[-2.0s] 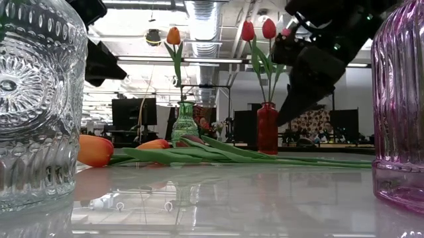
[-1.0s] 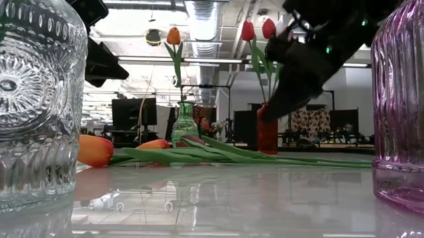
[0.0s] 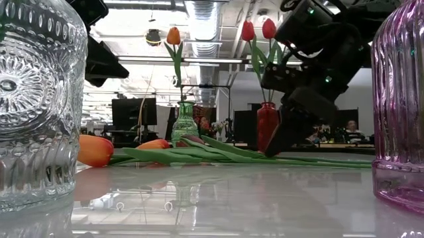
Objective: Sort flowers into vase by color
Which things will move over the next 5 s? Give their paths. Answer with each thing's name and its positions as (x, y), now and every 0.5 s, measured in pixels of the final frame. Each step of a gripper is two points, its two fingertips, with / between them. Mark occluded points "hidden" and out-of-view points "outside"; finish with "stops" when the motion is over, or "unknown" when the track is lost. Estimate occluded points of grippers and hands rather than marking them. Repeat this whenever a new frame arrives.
purple tulip: (235, 149) (235, 149) (237, 148) (239, 106) (239, 66) (238, 26) (241, 17) (246, 16) (250, 15) stops
robot's left gripper: (126, 74)/(114, 63) (126, 74)/(114, 63) (126, 74)/(114, 63) (133, 61)/(121, 47) (151, 26)/(144, 12) (165, 1)/outside outside outside outside outside outside
robot's right gripper: (267, 155)/(267, 153) (277, 161)/(277, 159) (276, 160)/(276, 160) (261, 125)/(261, 125) (245, 56)/(245, 56) (234, 23)/(234, 23) (231, 4)/(231, 4) outside outside outside outside

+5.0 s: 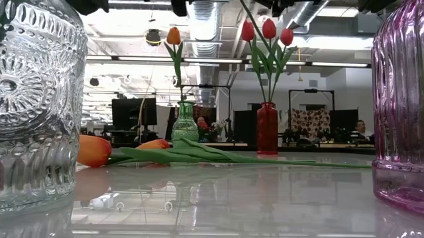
purple tulip: (250, 15) (250, 15) hidden hidden hidden hidden hidden hidden hidden hidden (3, 83)
robot's right gripper: outside outside outside/(236, 1) (234, 2)/(237, 12) (236, 19)/(239, 27) (237, 24)/(239, 31) (239, 35)/(242, 41) (242, 44)/(245, 49) stops

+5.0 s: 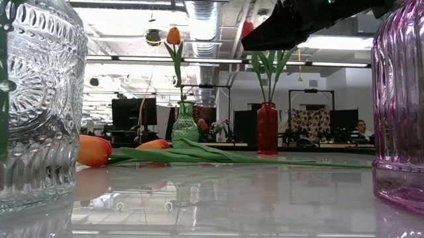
purple tulip: (3, 83) (6, 106) stops
orange tulip: (222, 155) (222, 155) (222, 155) (222, 155) (222, 155) (222, 155) (222, 155) (223, 155) (219, 153) (204, 131) (188, 109)
robot's left gripper: outside outside outside (67, 37)/(52, 20) (76, 47)/(63, 33) (76, 46)/(63, 31) stops
robot's right gripper: (243, 44)/(245, 49) (243, 44)/(245, 49) (256, 67)/(256, 72) (280, 89)/(276, 95) (284, 147)/(277, 146) (276, 164)/(273, 161) (273, 163)/(271, 162) (273, 163)/(273, 163) (269, 160)/(269, 159) (248, 138)/(248, 138) (223, 115)/(223, 115)

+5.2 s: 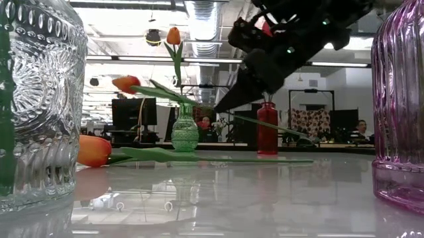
orange tulip: (182, 100) (168, 71) (161, 44) (166, 14) (179, 11) (181, 9) (181, 9) (179, 9) (170, 13) (174, 15) (184, 16)
robot's left gripper: (80, 44)/(69, 29) (91, 42)/(84, 30) (121, 49)/(122, 41) (150, 19)/(154, 10) outside outside outside outside (169, 0)/outside (172, 4)/(172, 3) (185, 4)/(185, 4)
robot's right gripper: (218, 110)/(218, 110) (199, 83)/(199, 83) (187, 58)/(188, 58) (179, 24)/(180, 25) (177, 3)/(177, 4) (176, 0)/(176, 0) (175, 0)/(177, 1) (180, 8)/(188, 9) outside outside/(252, 1) (272, 41)/(274, 45)

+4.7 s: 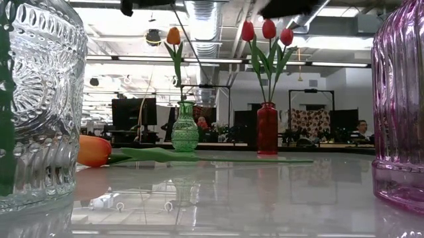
orange tulip: (177, 15) (189, 17) (190, 26) (186, 33) (185, 42) (191, 58) (198, 74) stops
robot's left gripper: (175, 1)/(175, 1) (190, 8)/(191, 8) (193, 24)/(193, 24) (187, 32)/(188, 32) (187, 36)/(187, 35) (185, 36)/(188, 35) (182, 32)/(188, 30) (167, 9)/(172, 6) (142, 9)/(144, 2) (137, 45)/(137, 38) (140, 68)/(140, 61)
robot's right gripper: (261, 13)/(264, 17) (274, 53)/(277, 57) (281, 70)/(284, 73) (281, 70)/(284, 73) (281, 70)/(284, 73) (281, 70)/(284, 73) (281, 70)/(284, 73) (285, 70)/(284, 76) (268, 99)/(265, 101) (242, 116)/(239, 118) (198, 128)/(197, 128)

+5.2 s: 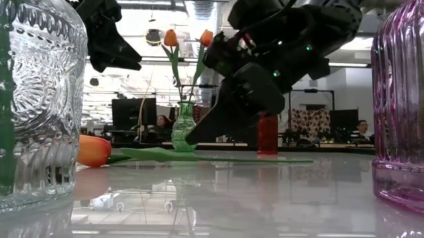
orange tulip: (159, 155) (159, 155) (159, 155) (160, 145) (162, 127) (176, 90) (199, 40) (216, 10) (227, 11) stops
robot's left gripper: (140, 68)/(141, 61) (141, 67)/(141, 60) (141, 67)/(141, 60) (141, 67)/(141, 60) (143, 64)/(143, 56) (149, 41)/(150, 31) (135, 2)/outside outside outside outside outside
robot's right gripper: (190, 140)/(190, 140) (197, 148)/(195, 147) (192, 163)/(191, 160) (191, 162)/(190, 161) (191, 157)/(191, 157) (192, 79)/(192, 79) (210, 37)/(210, 37) (210, 0)/(211, 1) outside stops

